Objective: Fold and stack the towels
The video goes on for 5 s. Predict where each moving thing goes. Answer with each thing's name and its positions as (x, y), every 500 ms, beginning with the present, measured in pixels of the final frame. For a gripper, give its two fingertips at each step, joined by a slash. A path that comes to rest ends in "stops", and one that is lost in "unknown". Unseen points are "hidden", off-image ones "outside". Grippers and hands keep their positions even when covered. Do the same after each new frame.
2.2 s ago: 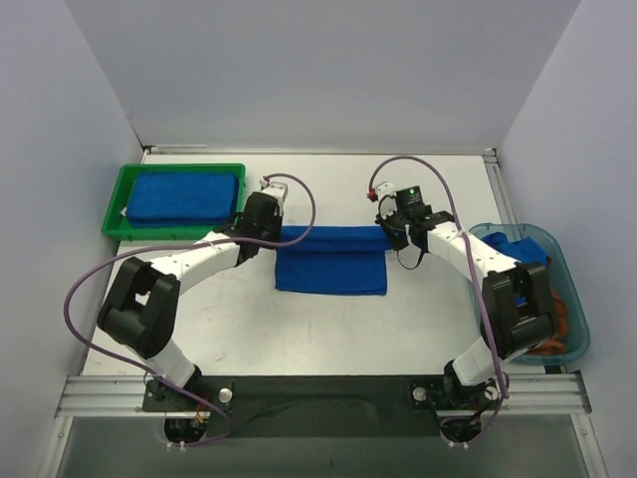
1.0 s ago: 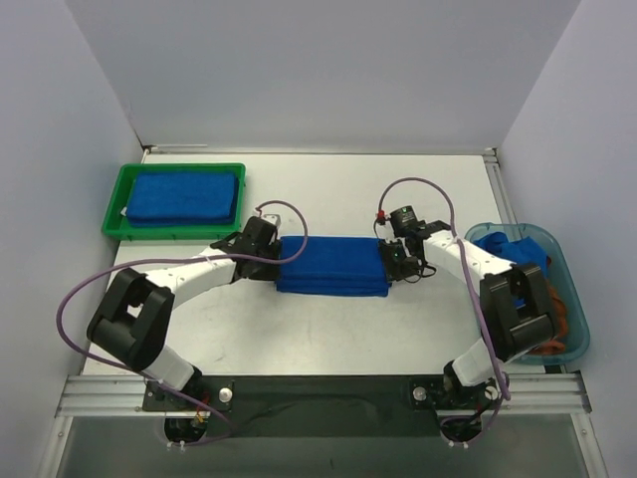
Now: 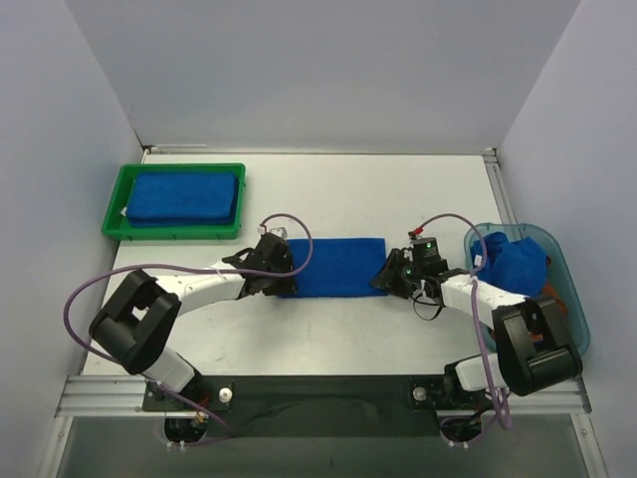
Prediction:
folded blue towel: (331, 267) (323, 271) (322, 270) (321, 270) (322, 270) (324, 272) (329, 274) (339, 275) stops
robot's left gripper: (285, 290)/(298, 288) (276, 273)/(300, 267) (279, 245)/(299, 238) (274, 243)/(295, 235) (274, 268)/(290, 263) (265, 298)/(278, 291) (267, 268)/(279, 263) (275, 278)/(280, 277) (276, 283)/(293, 277) (205, 267)/(233, 249) (195, 283)/(224, 267)
robot's right gripper: (372, 285)/(380, 289) (368, 251)/(380, 256) (351, 232)/(362, 239) (365, 225)/(375, 233) (353, 268)/(359, 271) (366, 285)/(372, 290) (362, 253)/(370, 254) (381, 271)/(386, 272) (377, 265)/(392, 265) (292, 298)/(309, 281) (290, 313)/(299, 300)

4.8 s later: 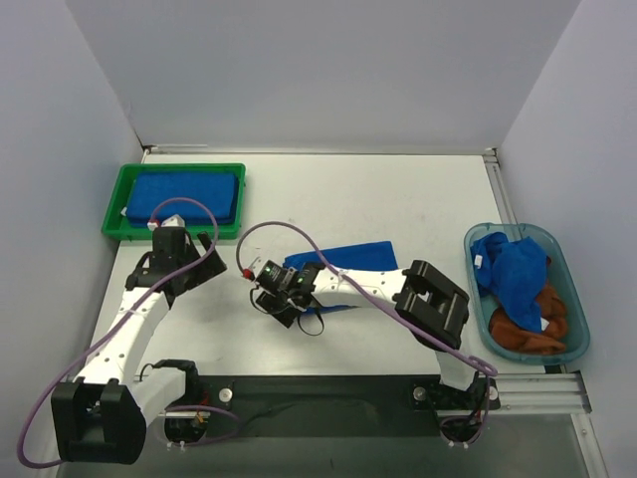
folded blue towel: (343, 278) (341, 279) (346, 276) (346, 274) (344, 275) (342, 276) (331, 270) (289, 229) (245, 197) (219, 187) (200, 187)
robot's left gripper: (195, 281)/(224, 265) (196, 283)/(225, 267) (215, 287)/(241, 269) (260, 290)/(284, 272) (284, 284)/(305, 268) (292, 283)/(295, 280) (288, 276)/(288, 276) (253, 213)/(253, 213) (203, 174)/(204, 174) (180, 171)/(180, 171) (153, 165)/(154, 164)
robot's right gripper: (286, 314)/(297, 299) (292, 305)/(292, 304) (307, 301)/(308, 301) (299, 295)/(299, 295) (296, 293)/(296, 293) (295, 292)/(296, 292) (298, 299)/(322, 282) (337, 297)/(365, 277) (342, 307)/(367, 284) (333, 302)/(358, 279) (331, 300)/(355, 277)

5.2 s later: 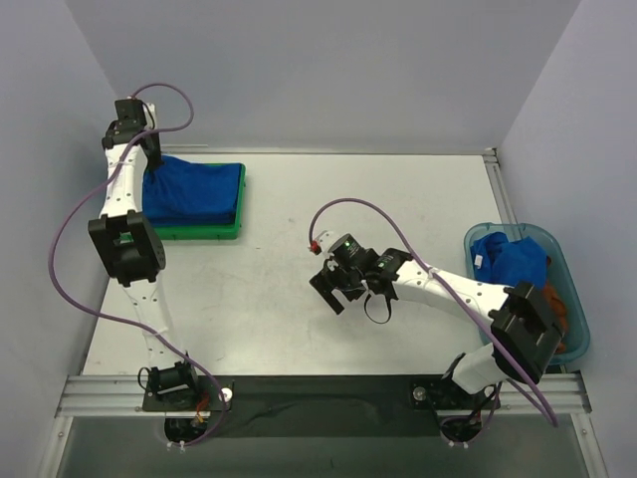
folded blue towel: (194, 187) (189, 189) (184, 190) stops
robot's left gripper: (152, 168)/(152, 168) (144, 166)/(144, 166) (136, 172)/(153, 173) (137, 178)/(166, 176) (227, 196)/(229, 196) (234, 209)/(236, 209) (226, 189)/(229, 188) (234, 213)/(236, 213) (221, 193)/(223, 193) (229, 207)/(232, 207) (200, 182)/(228, 179)
robot's right gripper: (332, 300)/(355, 276) (331, 301)/(354, 276) (330, 303)/(353, 278) (330, 304)/(352, 279) (333, 304)/(356, 279) (338, 307)/(362, 282) (339, 308)/(363, 283) (340, 308)/(364, 284) (341, 310)/(365, 285) (341, 309)/(365, 284) (353, 276)/(384, 256)

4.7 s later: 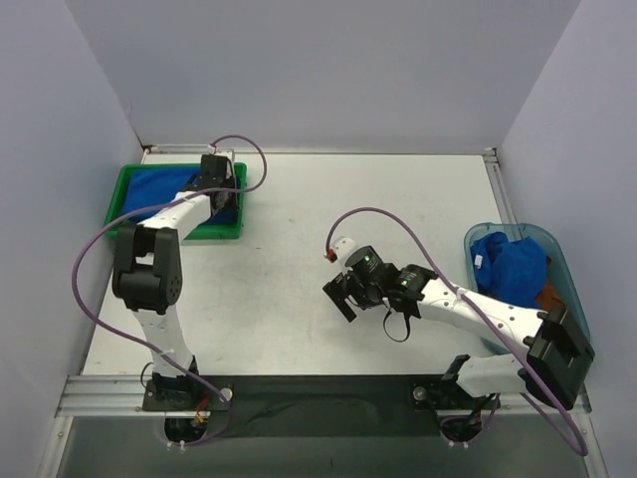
crumpled blue towel: (513, 274) (513, 274) (513, 274) (511, 275) (499, 247) (382, 139) (324, 266) (321, 277) (321, 277) (327, 272) (341, 273)
robot's left gripper: (227, 205)/(234, 205) (178, 203)/(215, 199) (202, 269)/(236, 271) (206, 268)/(240, 272) (207, 268)/(241, 272) (209, 268)/(243, 273) (211, 269)/(244, 273) (238, 275)/(267, 275) (281, 277)/(299, 277) (316, 265)/(316, 265) (377, 296)/(393, 310)
robot's right gripper: (342, 304)/(367, 280) (385, 244)/(423, 236) (468, 239)/(498, 254) (483, 252)/(483, 252) (485, 140)/(485, 140) (412, 49)/(412, 49) (342, 314)/(347, 313) (357, 279)/(374, 277) (355, 267)/(372, 266) (380, 256)/(397, 256) (439, 244)/(460, 249)

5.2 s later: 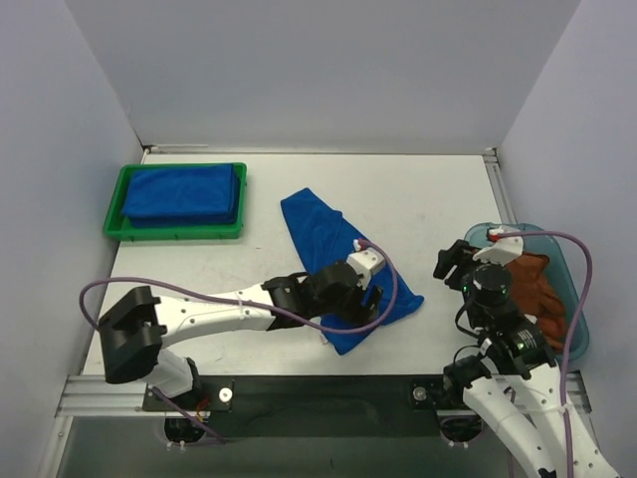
crumpled blue towel: (346, 274) (346, 275) (344, 277) (335, 297) (336, 300) (336, 300) (336, 300) (336, 300) (346, 303) stops
robot's left gripper: (356, 294)/(378, 311) (315, 270)/(337, 276) (297, 276)/(312, 278) (265, 285)/(291, 287) (308, 226)/(330, 231) (323, 232)/(341, 238) (324, 234)/(334, 237) (318, 231)/(325, 232) (313, 217)/(313, 217) (273, 233)/(273, 233) (272, 235)/(274, 235)
robot's right gripper: (440, 248)/(460, 253) (389, 276)/(404, 277) (386, 308)/(398, 312) (377, 346)/(390, 349) (364, 281)/(371, 282) (364, 292)/(368, 294) (365, 293)/(369, 295) (365, 293)/(369, 295) (378, 296)/(381, 299) (403, 314)/(409, 318) (372, 230)/(381, 229)

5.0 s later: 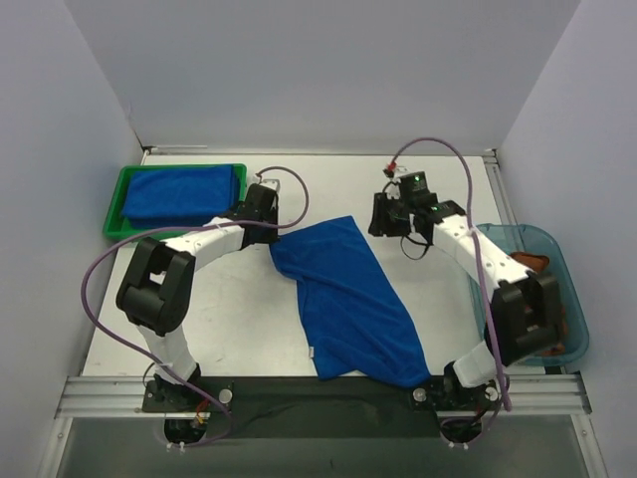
robot's right gripper: (372, 230)/(381, 229) (354, 212)/(364, 207) (342, 214)/(351, 209) (344, 218)/(350, 214) (355, 220)/(356, 220) (361, 225)/(361, 225) (361, 225)/(362, 225) (362, 225)/(368, 224) stops

